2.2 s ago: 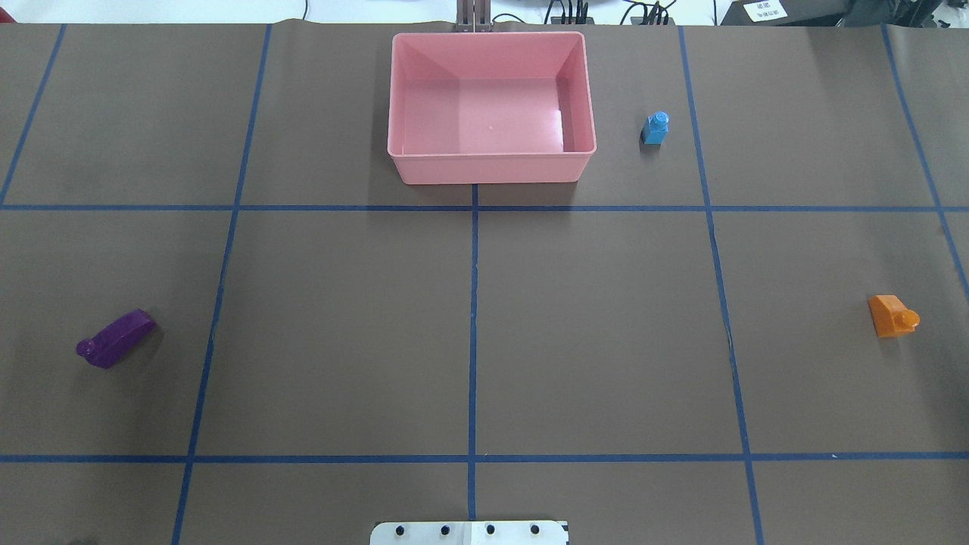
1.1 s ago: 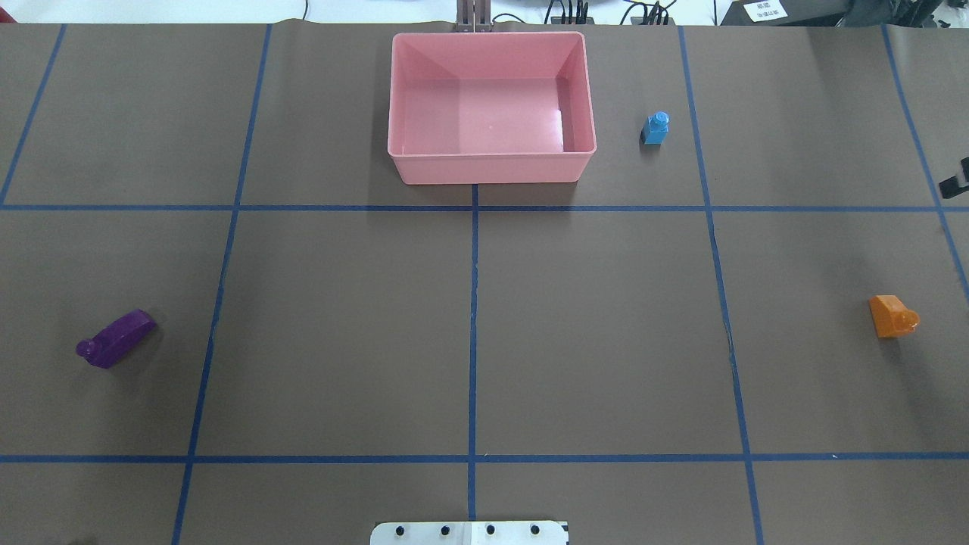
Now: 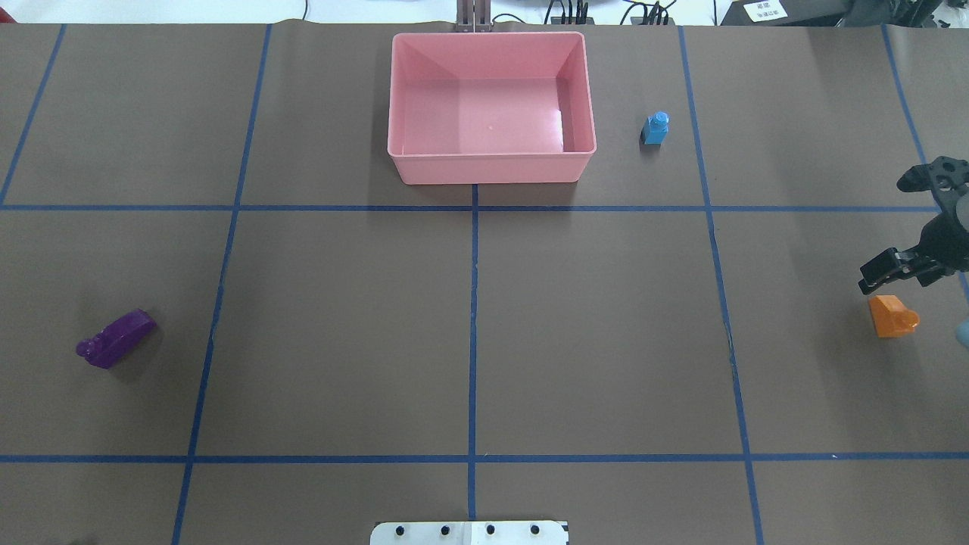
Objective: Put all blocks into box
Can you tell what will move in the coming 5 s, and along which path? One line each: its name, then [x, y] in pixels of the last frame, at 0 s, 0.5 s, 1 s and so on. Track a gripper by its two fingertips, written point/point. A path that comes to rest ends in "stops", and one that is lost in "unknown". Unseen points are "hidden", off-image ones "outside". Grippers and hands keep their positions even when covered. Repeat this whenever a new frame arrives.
orange block: [893, 316] [893, 316] [894, 316] [901, 301] [901, 241] [838, 144] [751, 98] [679, 90] [628, 71] [582, 50] [550, 70]
purple block: [117, 338] [117, 338] [117, 338] [117, 338] [117, 338] [117, 338] [117, 338] [117, 338] [116, 342] [115, 346] [166, 284]
robot's left gripper: outside outside outside outside/[10, 167] [36, 228]/[92, 238] [87, 300]/[137, 321] [99, 321]/[147, 346] [95, 326]/[141, 352] [102, 334]/[138, 354] [115, 347]/[132, 357] [148, 289]/[168, 297]
robot's right gripper: [863, 291]/[917, 283] [865, 309]/[918, 302] [867, 326]/[909, 320] [886, 323]/[906, 320] [887, 256]/[908, 255] [822, 151]/[845, 155] [723, 101]/[747, 111] [658, 97]/[682, 108] [612, 79]/[635, 89] [565, 57]/[587, 65] [536, 69]/[557, 74]

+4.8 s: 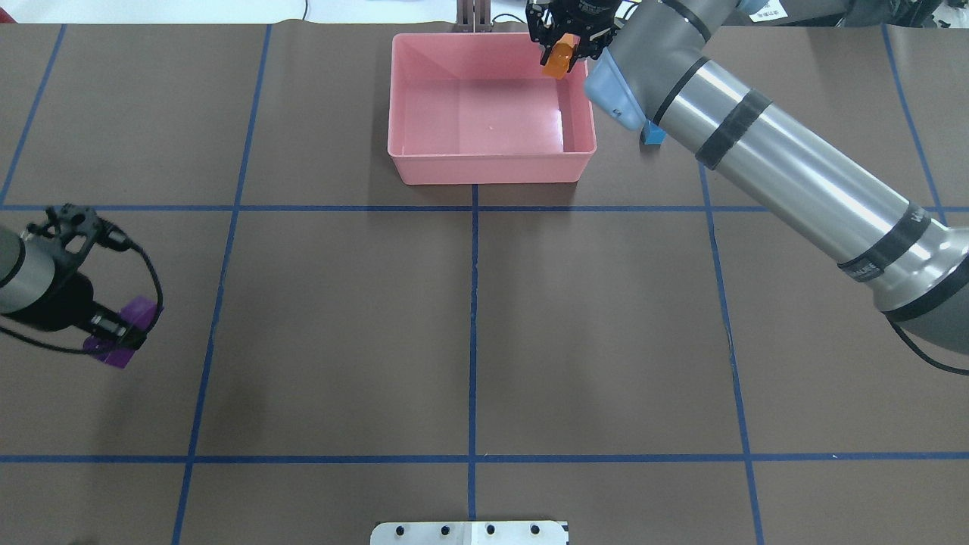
orange block: [560, 56] [534, 94] [510, 129] [510, 129] [510, 129] [513, 126] [517, 121] [522, 117] stops
purple block: [121, 332] [242, 203] [359, 81] [427, 34] [460, 44] [468, 71] [468, 94] [468, 117] [468, 127] stops
small blue block: [656, 129] [656, 129] [656, 129] [656, 129] [656, 129] [658, 124] [662, 115] [666, 107] [678, 61] [618, 18] [549, 31]
robot's left gripper: [123, 334]/[141, 344] [226, 186]/[250, 190] [366, 74]/[391, 71] [435, 19]/[458, 14] [456, 40]/[477, 38] [465, 65]/[486, 64] [466, 72]/[487, 70] [451, 62]/[505, 57] [426, 34]/[486, 26] [295, 73]/[360, 77] [93, 206]/[159, 228]
robot's right gripper: [546, 62]/[567, 68] [525, 74]/[547, 78] [555, 46]/[612, 50] [647, 72]/[703, 62] [674, 115]/[725, 104] [642, 127]/[691, 117] [640, 133]/[684, 125] [651, 132]/[669, 129] [666, 65]/[686, 64] [608, 20]/[629, 23] [536, 37]/[557, 38]

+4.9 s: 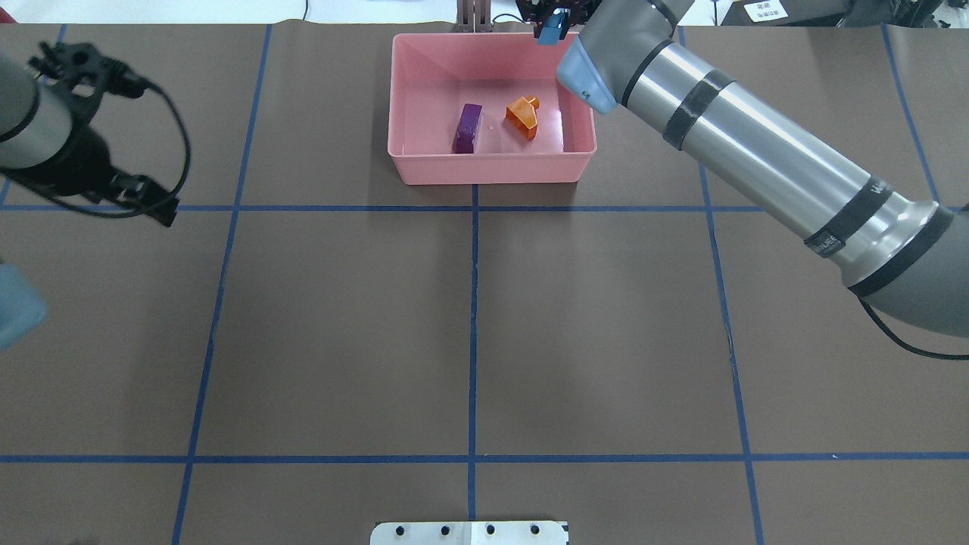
small blue block: [551, 27] [529, 64] [513, 86] stops
robot's left gripper: [110, 195]/[176, 216] [9, 312]/[75, 337] [9, 433]/[72, 455] [12, 510]/[73, 537] outside outside outside outside outside outside outside
robot's right gripper: [540, 34]/[561, 35] [521, 49]/[542, 50] [507, 44]/[558, 49] [503, 37]/[559, 43] [509, 48]/[566, 54] [566, 91]/[630, 88] [699, 154]/[770, 139] [828, 183]/[901, 159] [926, 208]/outside outside outside

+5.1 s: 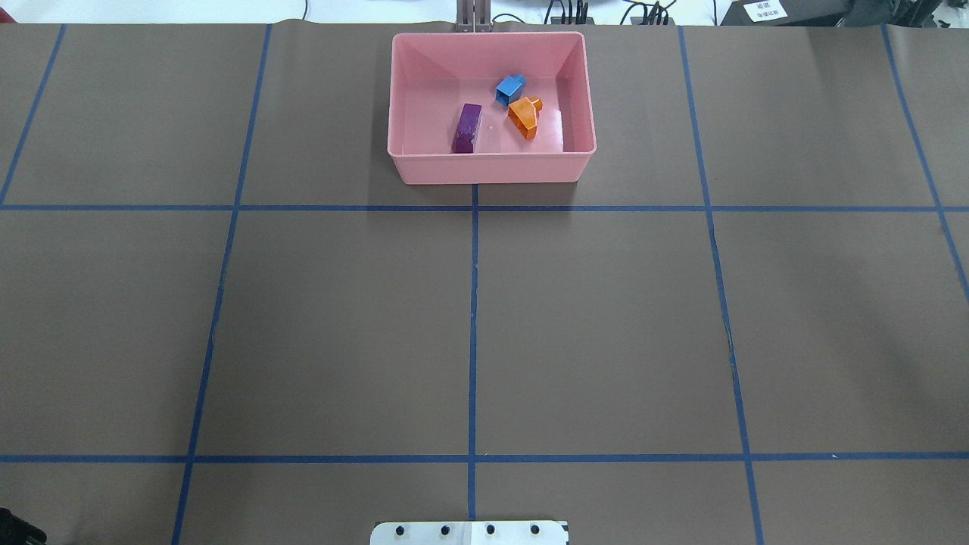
long blue block: hidden [39, 543] [44, 520] [79, 456] [129, 378] [163, 323] [166, 315] [232, 239] [310, 165] [390, 91] [456, 61]
robot's left gripper: outside outside outside [82, 436]/[102, 441] [132, 348]/[154, 352] [155, 325]/[177, 329] [158, 316]/[180, 319] [222, 244]/[244, 245] [324, 141]/[347, 139] [394, 76]/[416, 72] [453, 25]/[475, 17]

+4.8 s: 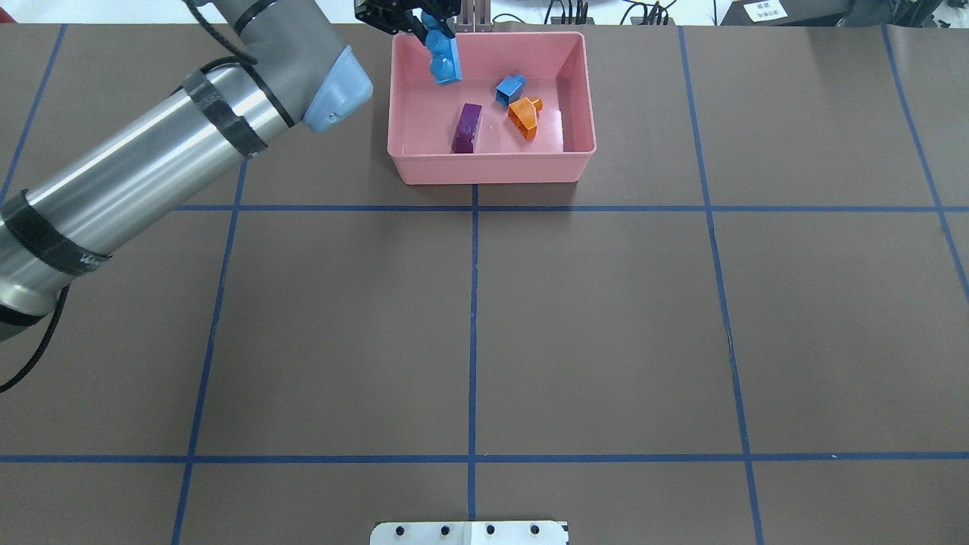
long blue block: [441, 45] [481, 86] [499, 113] [500, 117] stops
green block: hidden hidden hidden hidden hidden [884, 62] [748, 44] [612, 26] [585, 48] [567, 76] [556, 94]
robot's left gripper: [433, 39]/[455, 32] [472, 32]/[495, 24] [478, 65]/[533, 48] [479, 65]/[535, 48] [453, 78]/[508, 60] [317, 61]/[370, 46] [117, 55]/[177, 63] outside/[11, 130] outside outside outside
robot's right gripper: outside outside outside outside outside [933, 65]/[958, 69] [709, 27]/[736, 30] [598, 8]/[622, 10] [540, 20]/[562, 21] [514, 30]/[548, 31] [522, 10]/[583, 4]

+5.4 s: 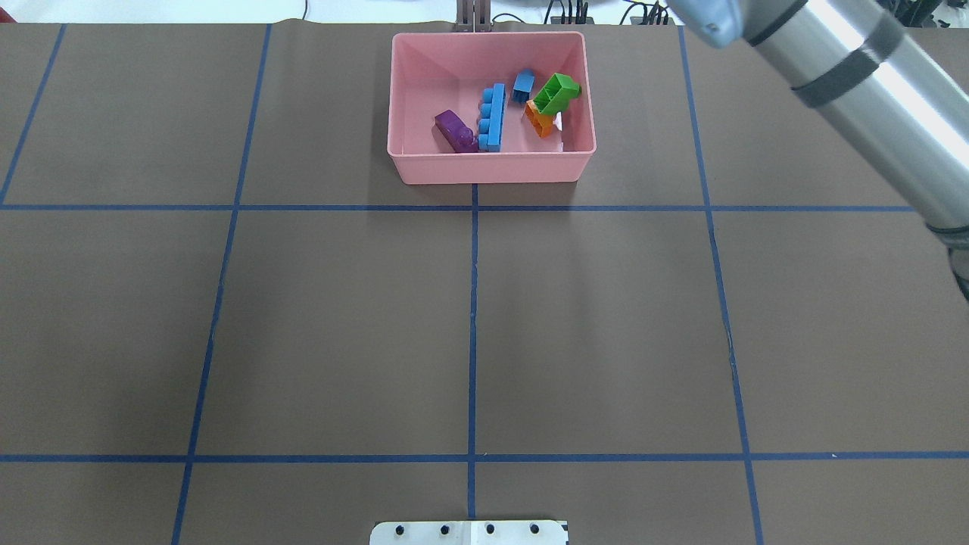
robot's right gripper: outside [874, 73]/[932, 54] outside outside outside outside outside outside outside outside outside

